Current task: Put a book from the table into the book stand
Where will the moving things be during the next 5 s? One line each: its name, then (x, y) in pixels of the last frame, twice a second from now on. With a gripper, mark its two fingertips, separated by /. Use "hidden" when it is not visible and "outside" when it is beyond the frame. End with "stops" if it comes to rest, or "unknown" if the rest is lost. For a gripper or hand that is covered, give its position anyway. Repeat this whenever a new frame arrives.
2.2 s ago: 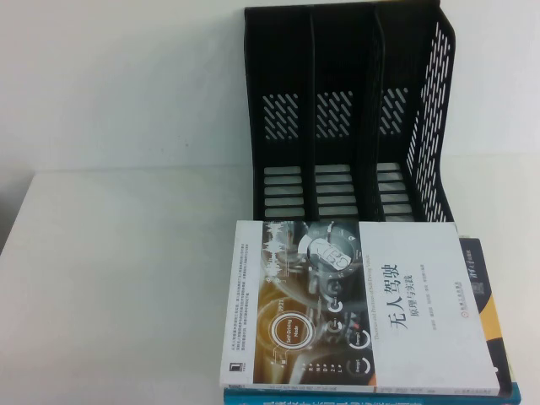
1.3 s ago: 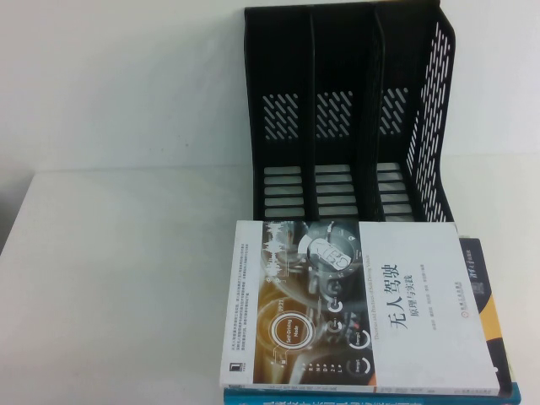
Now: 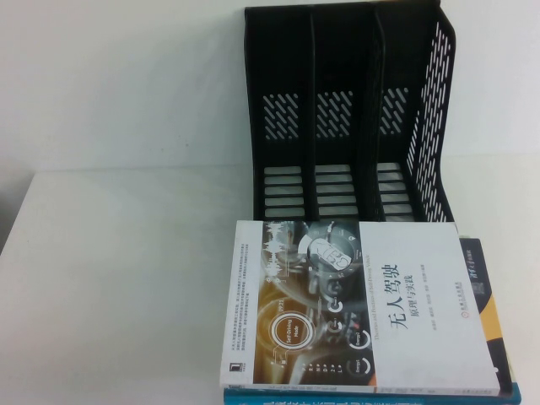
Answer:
robot's left gripper: outside outside outside outside (8, 291)/(8, 291) (31, 263)/(31, 263) (111, 305)/(111, 305) (117, 257)/(117, 257) (97, 239)/(97, 239) (116, 246)/(116, 246) (118, 244)/(118, 244)
robot's right gripper: outside outside outside outside outside outside outside (497, 236)/(497, 236) (485, 209)/(485, 209) (472, 217)/(472, 217) (468, 221)/(468, 221)

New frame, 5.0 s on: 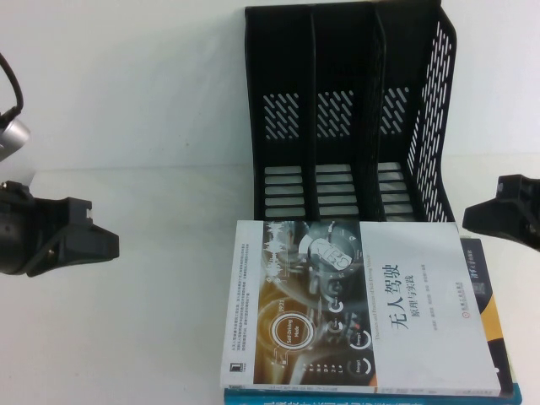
white book with steering wheel cover: (353, 305) (353, 305) (353, 305) (353, 305) (353, 305) (348, 305) (337, 305) (332, 305) (332, 305) (332, 305) (324, 308)
robot's left gripper: (118, 244)/(118, 244) (118, 245)/(118, 245) (120, 249)/(120, 249) (121, 248)/(121, 248) (121, 248)/(121, 248) (123, 252)/(123, 252) (124, 253)/(124, 253) (125, 254)/(125, 254) (126, 257)/(126, 257) stops
robot's right gripper: (468, 221)/(468, 221) (460, 204)/(460, 204) (493, 223)/(493, 223) (474, 257)/(474, 257) (482, 260)/(482, 260) (477, 260)/(485, 262) (448, 259)/(456, 262) (456, 260)/(471, 263) (447, 267)/(448, 268) (467, 251)/(468, 251) (449, 283)/(450, 283)

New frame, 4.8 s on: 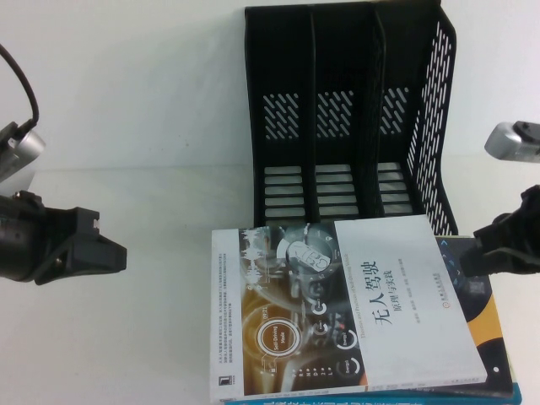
white book with steering wheel cover: (332, 305) (312, 311) (304, 313) (304, 313) (304, 313) (304, 313) (304, 313) (305, 313) (306, 312) (302, 295) (283, 211)
robot's left gripper: (126, 257)/(126, 257) (130, 266)/(130, 266) (127, 275)/(147, 259) (167, 294)/(182, 278) (177, 305)/(190, 285) (192, 308)/(200, 287) (192, 304)/(200, 283) (200, 297)/(208, 276) (207, 288)/(213, 270) (209, 284)/(211, 279) (196, 207)/(198, 202)
robot's right gripper: (466, 270)/(467, 270) (424, 285)/(425, 285) (441, 289)/(441, 289) (469, 290)/(469, 290) (470, 290)/(470, 290) (470, 291)/(470, 291) (470, 291)/(470, 291) (470, 290)/(470, 290) (467, 289)/(467, 289) stops

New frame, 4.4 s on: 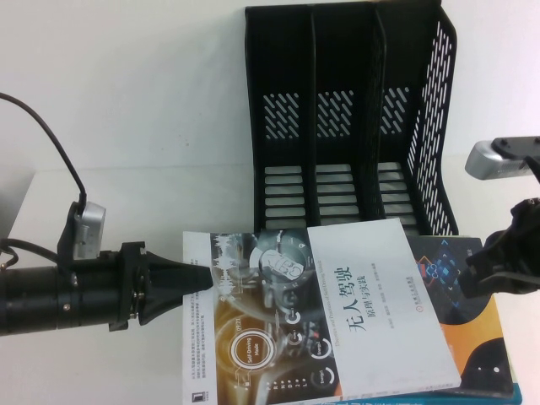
white book with steering wheel cover: (306, 312) (287, 228) (267, 143) (250, 94) (243, 88) (223, 64) (228, 66) (237, 78) (227, 76) (218, 71) (229, 78)
robot's left gripper: (209, 284)/(211, 279) (201, 241)/(203, 236) (173, 66)/(177, 60) (207, 7)/(214, 4) outside outside outside outside outside outside outside
robot's right gripper: (466, 289)/(466, 289) (466, 289)/(466, 289) (466, 289)/(466, 289) (458, 276)/(458, 276) (457, 268)/(457, 268) (439, 260)/(439, 260) (434, 256)/(435, 256) (435, 254)/(435, 254) (394, 186)/(394, 186) (359, 71)/(359, 71) (349, 84)/(349, 84)

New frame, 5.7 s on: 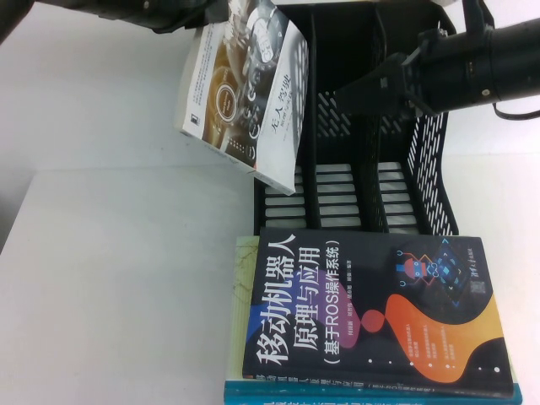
white book with steering wheel cover: (246, 88) (250, 119) (268, 128) (290, 132) (294, 132) stops
robot's left gripper: (212, 13)/(220, 10) (223, 43)/(231, 41) (212, 21)/(244, 10) outside outside (10, 123)/(11, 123) outside outside outside outside outside
robot's right gripper: (344, 104)/(344, 104) (343, 108)/(343, 108) (343, 111)/(343, 111) (383, 121)/(383, 121) (531, 71)/(531, 71) outside outside outside outside stops

